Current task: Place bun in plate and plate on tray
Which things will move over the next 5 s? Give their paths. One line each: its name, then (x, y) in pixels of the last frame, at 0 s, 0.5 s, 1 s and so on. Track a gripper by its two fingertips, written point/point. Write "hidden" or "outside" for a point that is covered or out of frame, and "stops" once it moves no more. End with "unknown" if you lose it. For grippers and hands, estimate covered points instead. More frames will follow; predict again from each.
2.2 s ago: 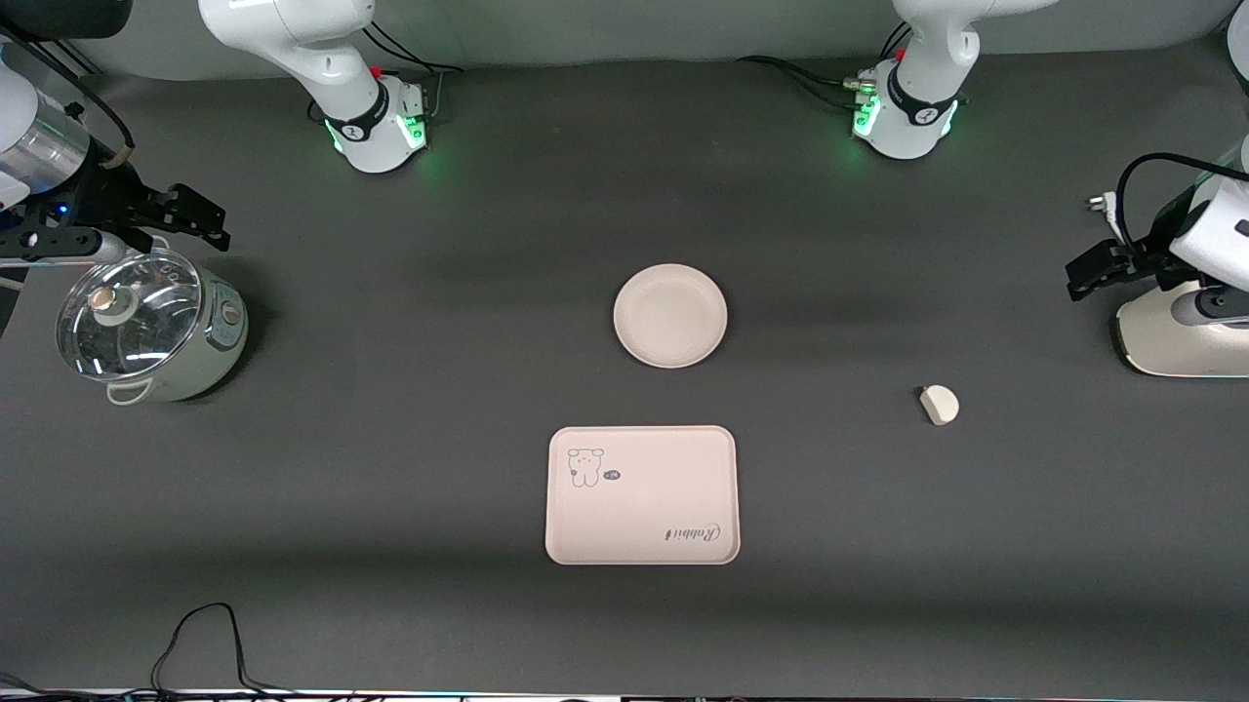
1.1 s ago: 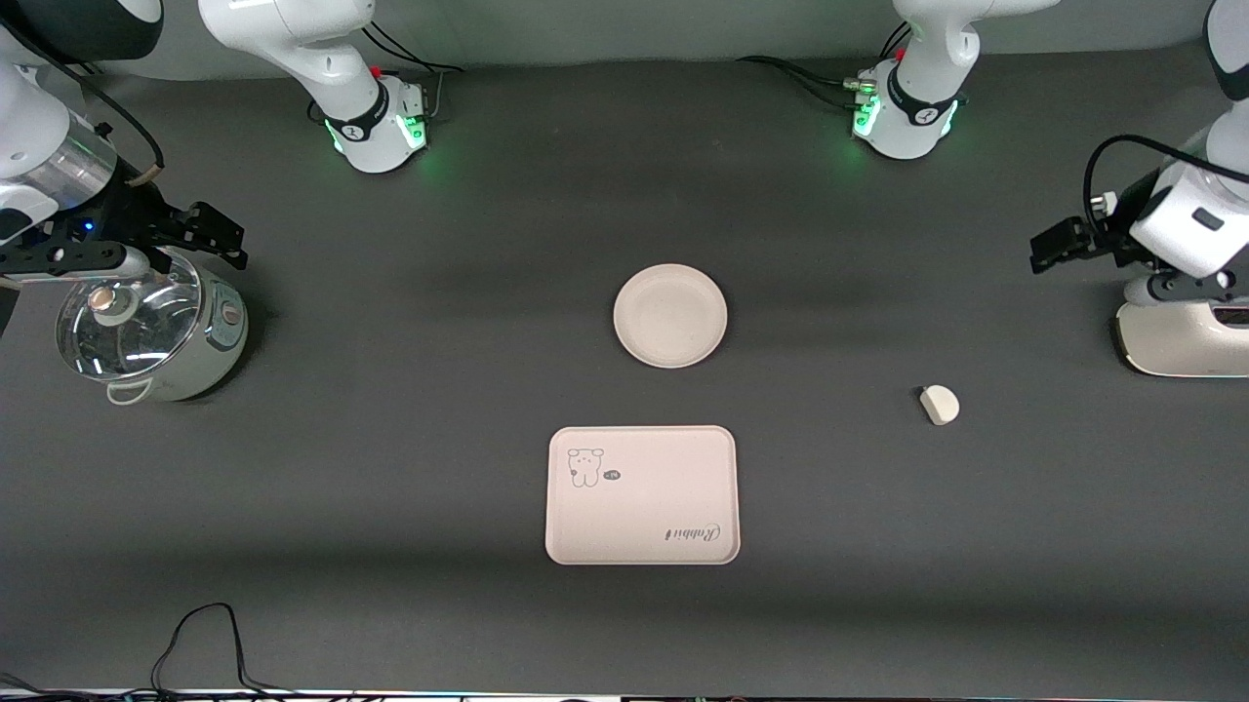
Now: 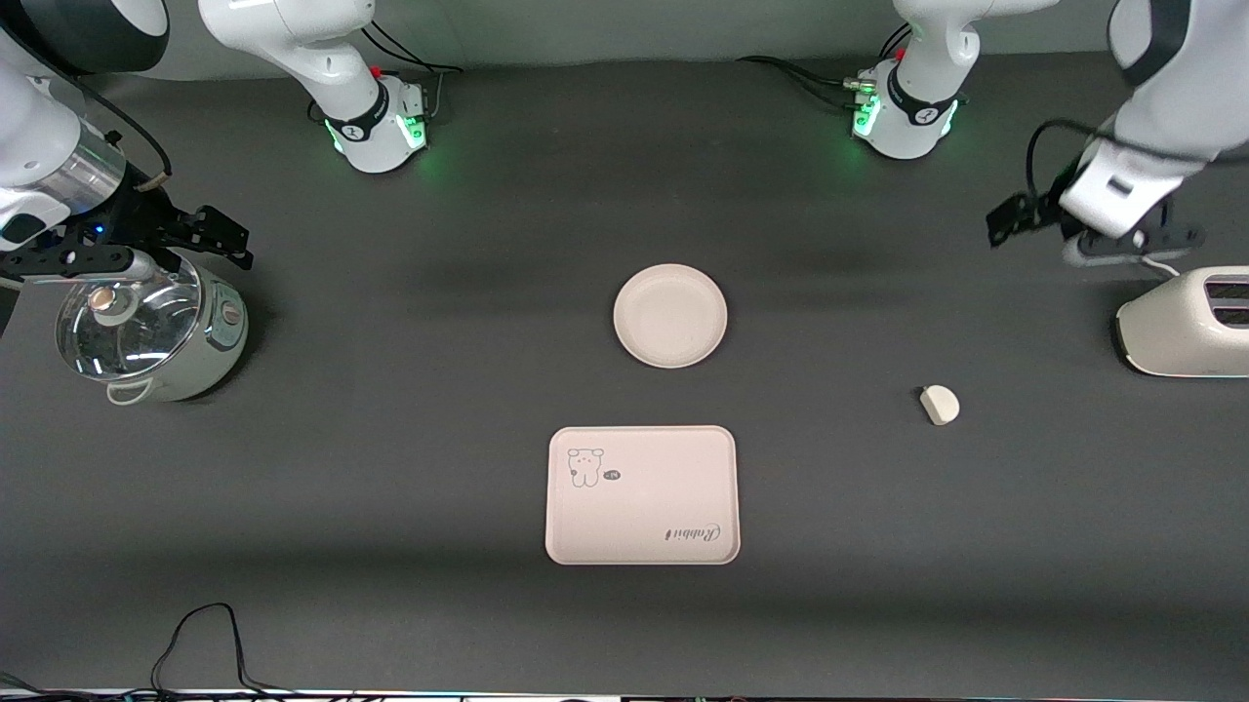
small white bun: (939, 404) (939, 404) (939, 404) (939, 404) (939, 407) (988, 348) hidden hidden hidden hidden hidden
robot's left gripper: (995, 239)/(1062, 232) (948, 343)/(1004, 338) (923, 378)/(974, 371) (913, 400)/(961, 394) (925, 407)/(944, 404) (971, 361)/(977, 360) (953, 266)/(960, 265) (732, 284)/(738, 282) (665, 311)/(671, 309) (656, 312)/(681, 304) (646, 321)/(692, 304)
robot's right gripper: (182, 266)/(248, 264) (170, 281)/(237, 280) (159, 300)/(228, 300) (157, 299)/(227, 299) (157, 301)/(226, 301) (163, 300)/(233, 299) (201, 282)/(270, 276) (321, 288)/(381, 274) (441, 305)/(500, 296) (479, 341)/(534, 336) (526, 357)/(577, 354)

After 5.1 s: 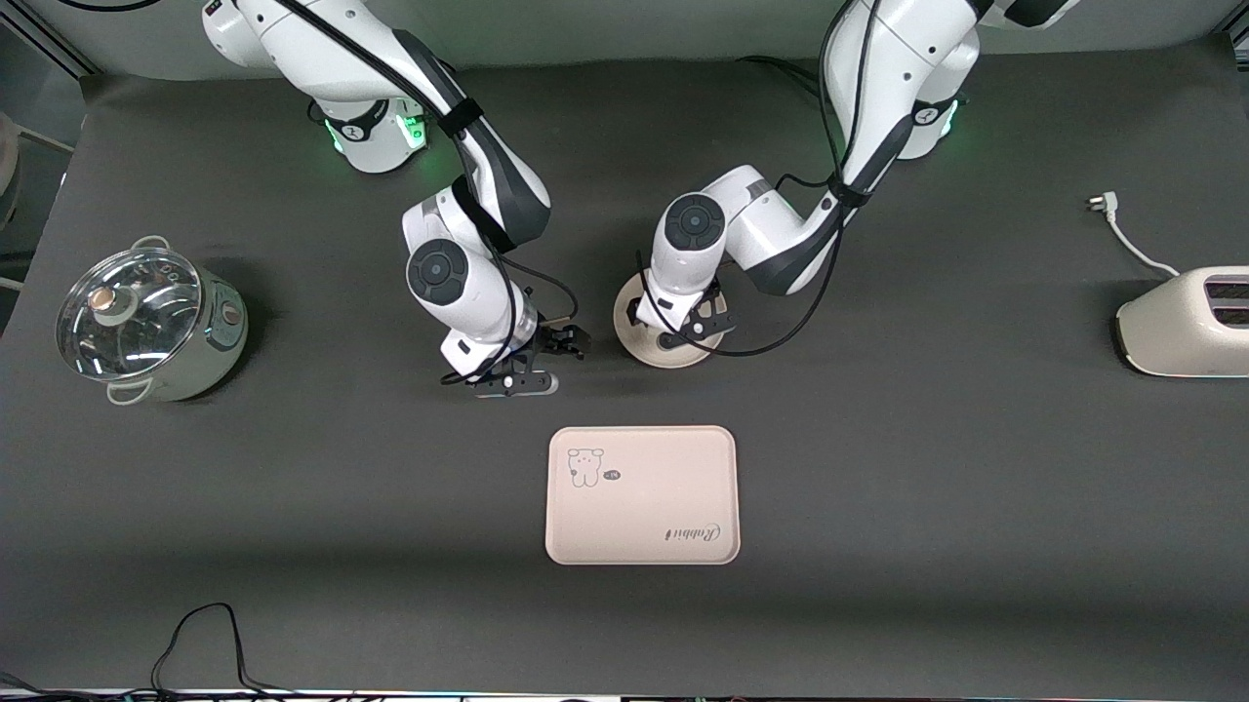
small white bun: hidden hidden hidden (689, 333) (689, 333) (689, 335) (694, 351) (704, 372) (687, 432) (665, 496) (663, 517)
round white plate: (669, 316) (669, 316) (669, 316) (669, 316) (669, 316) (670, 318) (676, 331) (683, 347) (664, 402) (646, 467) (647, 490)
robot's left gripper: (645, 321)/(692, 305) (651, 321)/(698, 304) (774, 368)/(829, 346) (917, 412)/(979, 394) (1035, 351)/(1107, 333) (1002, 327)/(1074, 316) (1048, 303)/(1123, 294) (1079, 289)/(1157, 277) (1089, 285)/(1170, 273) (1115, 270)/(1200, 255) (1115, 285)/(1200, 271)
robot's right gripper: (527, 357)/(578, 354) (528, 357)/(579, 354) (553, 352)/(604, 350) (596, 336)/(644, 333) (602, 331)/(638, 329) (612, 331)/(626, 330) (621, 335)/(625, 335) (623, 336)/(626, 336) (599, 396)/(602, 396) (581, 470)/(584, 470) (586, 486)/(589, 486)

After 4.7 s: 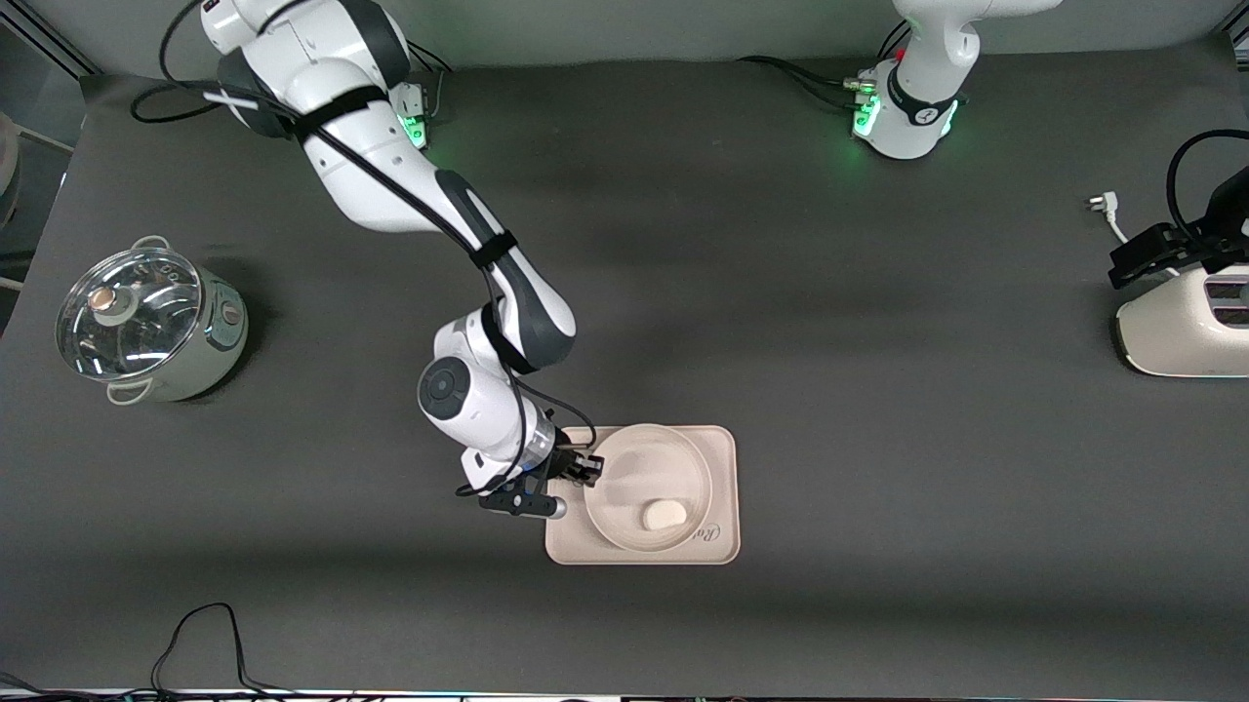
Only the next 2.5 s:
robot's right gripper: (588, 480)/(590, 481) (579, 492)/(592, 494) (569, 470)/(618, 472) (442, 427)/(497, 422) (250, 336)/(314, 332) (152, 279)/(222, 279)

